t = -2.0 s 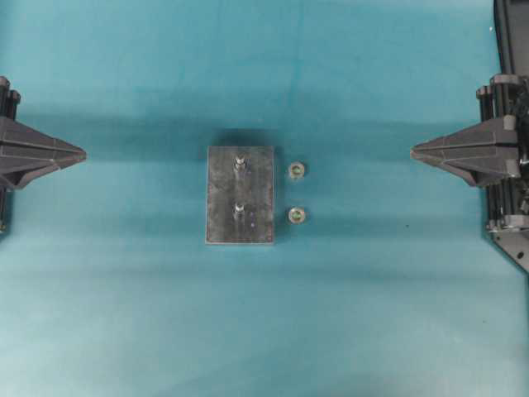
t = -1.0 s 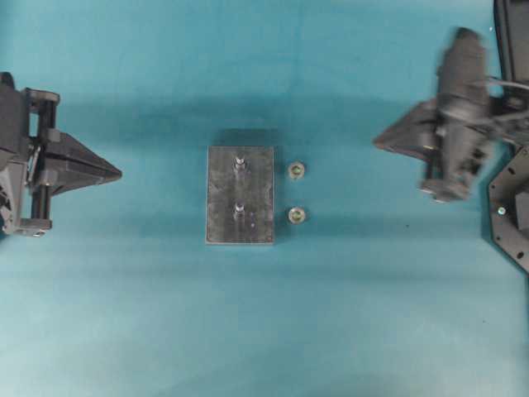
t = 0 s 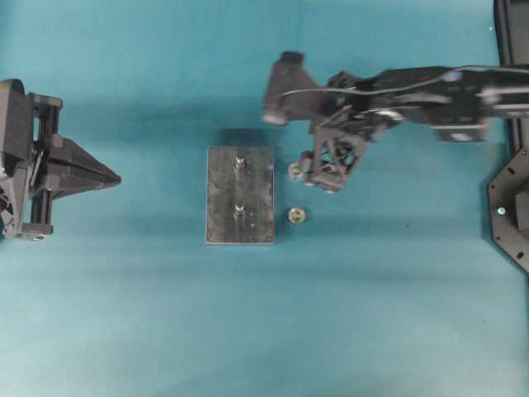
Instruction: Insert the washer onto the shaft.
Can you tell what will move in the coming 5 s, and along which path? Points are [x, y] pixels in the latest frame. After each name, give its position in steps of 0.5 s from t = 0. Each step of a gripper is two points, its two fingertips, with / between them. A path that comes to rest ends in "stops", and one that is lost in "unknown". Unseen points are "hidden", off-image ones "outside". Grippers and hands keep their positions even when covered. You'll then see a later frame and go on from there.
right gripper: [301, 155]/[304, 161] [289, 165]/[301, 170] [290, 167]/[302, 171] [287, 167]/[299, 170] [278, 163]/[290, 166] [266, 159]/[277, 162] [242, 157]/[254, 160] [238, 161]/[250, 163] [235, 165]/[246, 165] stops

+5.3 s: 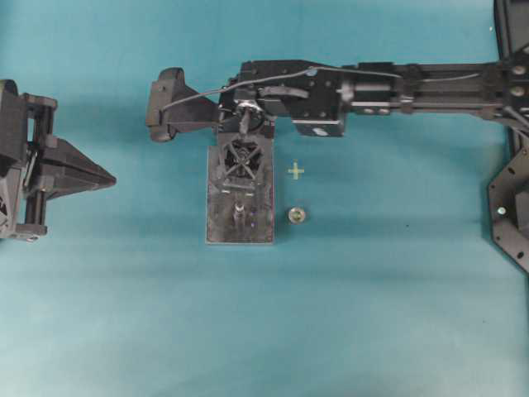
right gripper: [234, 165]/[246, 165] [231, 156]/[246, 157] [241, 149]/[256, 151] [270, 174]/[286, 175] [290, 213]/[305, 216] [290, 213]/[304, 216] [291, 213]/[304, 217] [281, 208]/[293, 211] [257, 207]/[269, 210] [240, 208]/[251, 210] [238, 209]/[250, 211]

